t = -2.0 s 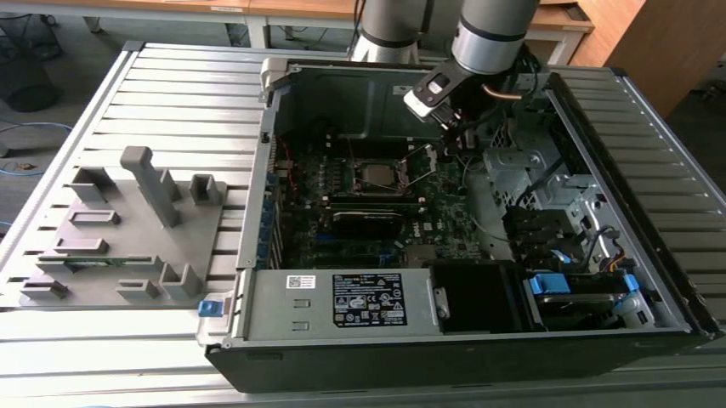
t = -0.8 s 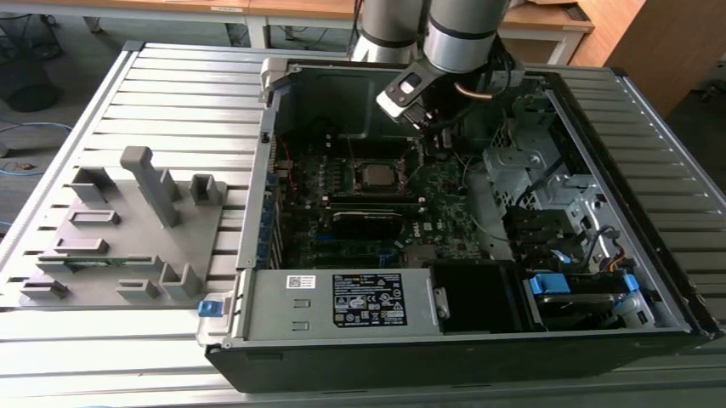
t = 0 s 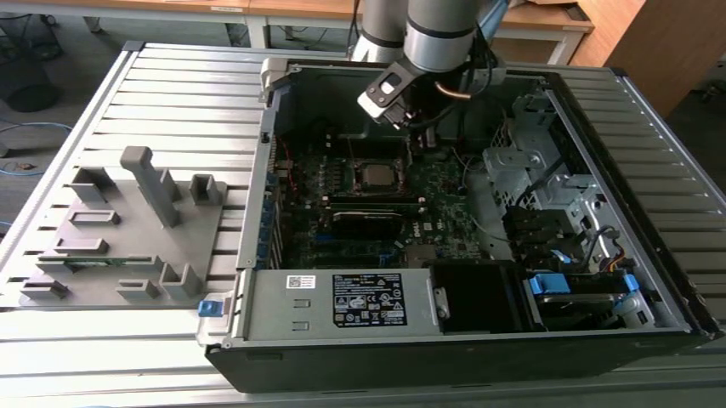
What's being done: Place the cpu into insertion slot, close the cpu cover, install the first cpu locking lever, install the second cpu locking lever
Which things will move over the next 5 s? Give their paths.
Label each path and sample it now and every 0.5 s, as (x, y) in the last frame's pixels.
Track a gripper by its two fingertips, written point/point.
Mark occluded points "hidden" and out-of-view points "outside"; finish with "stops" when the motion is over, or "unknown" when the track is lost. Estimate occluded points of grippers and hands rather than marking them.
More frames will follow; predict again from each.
metal CPU cover: (404, 159) (391, 165) (379, 175) stops
gripper: (414, 162)/(414, 162) (407, 162)/(407, 162) (405, 162)/(405, 162) (402, 162)/(402, 162) (396, 163)/(395, 162) stops

